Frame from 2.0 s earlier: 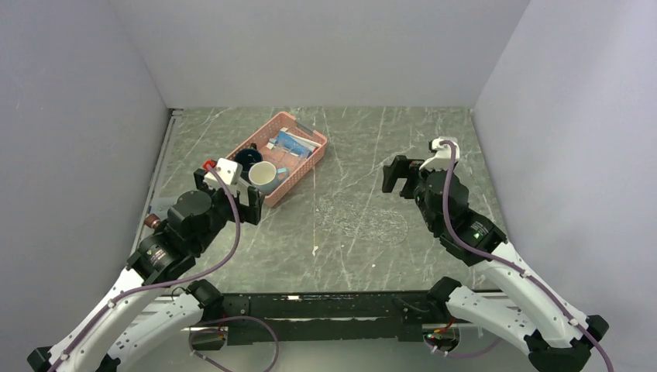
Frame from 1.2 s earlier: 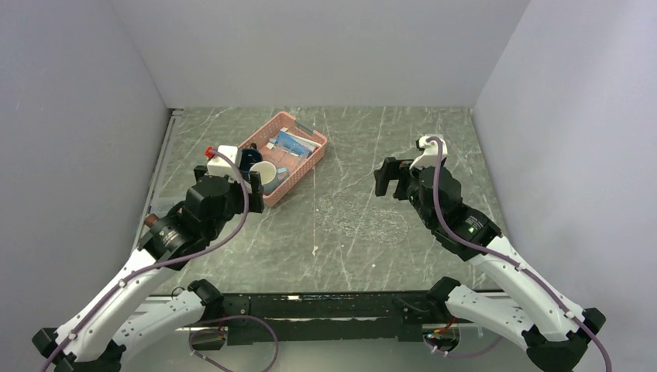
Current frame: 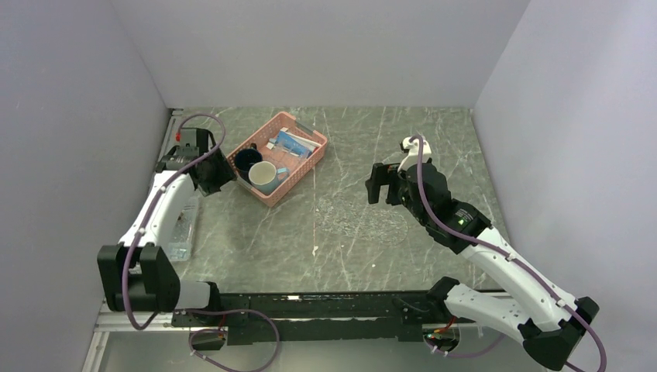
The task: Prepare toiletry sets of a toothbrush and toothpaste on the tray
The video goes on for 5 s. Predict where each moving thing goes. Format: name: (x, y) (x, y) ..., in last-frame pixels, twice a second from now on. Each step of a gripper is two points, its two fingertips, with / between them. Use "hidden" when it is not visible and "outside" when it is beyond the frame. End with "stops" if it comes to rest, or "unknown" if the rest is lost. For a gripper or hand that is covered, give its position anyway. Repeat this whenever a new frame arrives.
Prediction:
pink plastic basket: (278, 158) (278, 158) (278, 158) (278, 158) (279, 158) (290, 154) (309, 153) (322, 159) (327, 162) stops
light blue mug: (265, 177) (265, 177) (265, 177) (265, 177) (264, 177) (266, 169) (280, 164) (293, 163) (297, 166) stops
dark blue mug: (248, 160) (248, 160) (248, 160) (248, 160) (248, 159) (257, 150) (279, 144) (299, 146) (306, 150) stops
clear plastic toothbrush holder: (284, 154) (284, 154) (284, 154) (284, 154) (285, 154) (297, 152) (316, 153) (331, 161) (335, 165) stops
blue toothpaste tube: (294, 145) (294, 145) (294, 145) (294, 145) (295, 145) (308, 145) (329, 150) (348, 162) (354, 166) stops
robot's left gripper: (220, 189)/(235, 179) (227, 187)/(240, 176) (233, 185)/(243, 176) (239, 185)/(247, 178) (241, 181)/(244, 178) (245, 168)/(249, 166) (263, 158)/(266, 157) (279, 154)/(282, 154) (284, 156)/(288, 155) (273, 146)/(289, 146) (253, 158)/(272, 158)
robot's right gripper: (367, 182)/(399, 177) (370, 186)/(402, 181) (373, 189)/(405, 184) (373, 189)/(405, 184) (378, 188)/(411, 184) (380, 193)/(413, 188) (380, 204)/(412, 198) (376, 215)/(407, 210) (372, 218)/(403, 215) (373, 218)/(404, 221) (388, 209)/(417, 219)

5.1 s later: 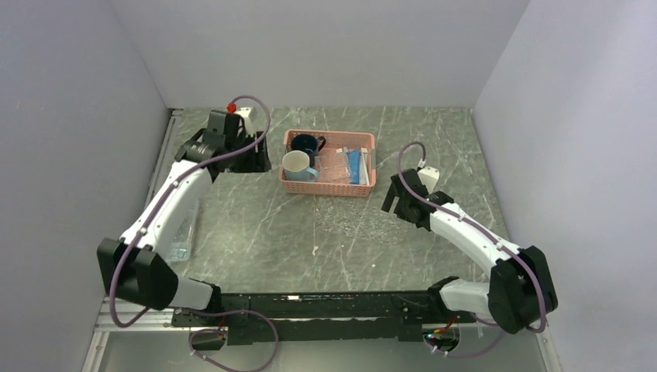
clear textured oval tray: (361, 219) (361, 219) (361, 219) (358, 223) (348, 232) (338, 240) stops
robot's left gripper: (250, 167)/(270, 166) (244, 181)/(269, 184) (245, 187)/(271, 191) (245, 188)/(272, 192) (244, 187)/(271, 191) (245, 199)/(271, 202) (260, 214)/(282, 213) (270, 219)/(291, 215) (282, 227)/(303, 222) (285, 223)/(306, 219) (290, 223)/(311, 219)
robot's right gripper: (391, 206)/(419, 217) (387, 207)/(414, 218) (387, 205)/(413, 217) (375, 206)/(402, 215) (364, 215)/(392, 220) (353, 223)/(381, 224) (367, 217)/(397, 223) (371, 241)/(399, 251) (363, 247)/(390, 258) (361, 247)/(387, 258) (359, 245)/(385, 257)

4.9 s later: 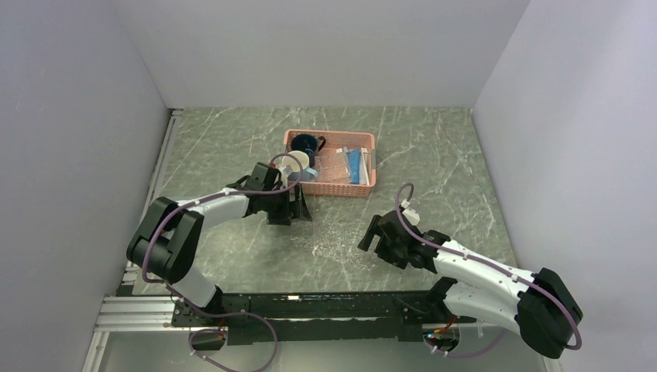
robot's left gripper: (290, 223)/(311, 219) (290, 224)/(310, 221) (286, 231)/(305, 228) (283, 237)/(302, 234) (281, 241)/(300, 239) (268, 234)/(292, 232) (251, 198)/(279, 202) (228, 199)/(259, 205) (220, 206)/(252, 212) stops
robot's right gripper: (360, 245)/(385, 258) (359, 245)/(384, 257) (358, 243)/(385, 251) (355, 237)/(383, 242) (355, 237)/(383, 242) (363, 230)/(392, 233) (349, 189)/(379, 190) (322, 154)/(351, 152) (309, 153)/(327, 149) (304, 159)/(318, 156) (301, 161)/(310, 159)

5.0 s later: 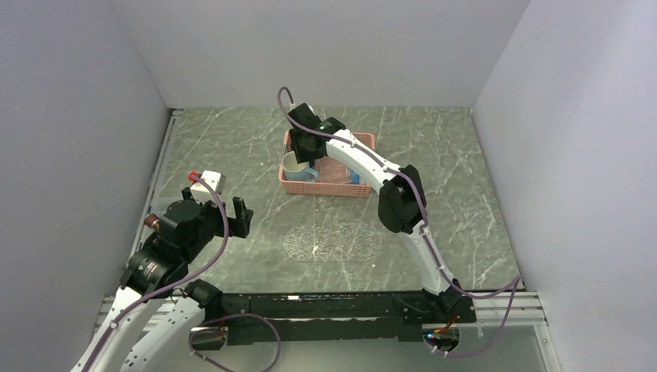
light blue mug: (298, 166) (298, 166) (298, 165) (302, 159) (320, 167) (346, 199) (369, 226) (369, 229) stops
robot's right gripper: (301, 161)/(310, 159) (306, 165)/(308, 164) (306, 164)/(308, 163) (309, 150)/(311, 149) (330, 160)/(332, 159) (364, 198)/(366, 197) (380, 222)/(382, 222) (379, 223)/(381, 223) (381, 227)/(383, 227) stops

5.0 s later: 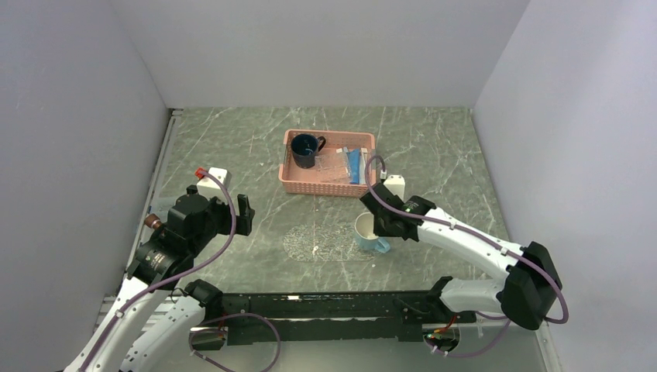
robot's right gripper: (382, 228)/(384, 228) (378, 226)/(389, 226) (370, 197)/(386, 198) (338, 172)/(352, 171) (331, 169)/(342, 167) (332, 171)/(341, 170) (330, 171)/(338, 171) (332, 171)/(339, 170) (333, 172)/(338, 172) (334, 169)/(337, 168) (339, 157)/(342, 157)

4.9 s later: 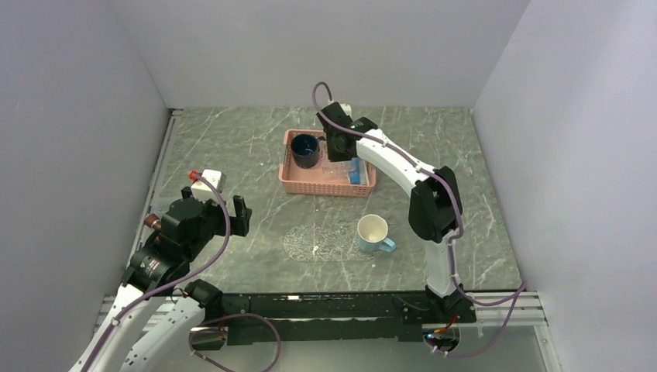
clear plastic toothbrush holder: (340, 160) (341, 164) (334, 179) (330, 203) (333, 233) (334, 241) stops
robot's right gripper: (337, 159)/(340, 159) (343, 145)/(346, 145) (338, 165)/(341, 164) (325, 201)/(328, 201) (333, 225)/(336, 225) (333, 233)/(336, 233) (333, 236)/(336, 236) (335, 238)/(338, 237) (335, 238)/(339, 238) (329, 232)/(341, 232) (330, 217)/(343, 217)

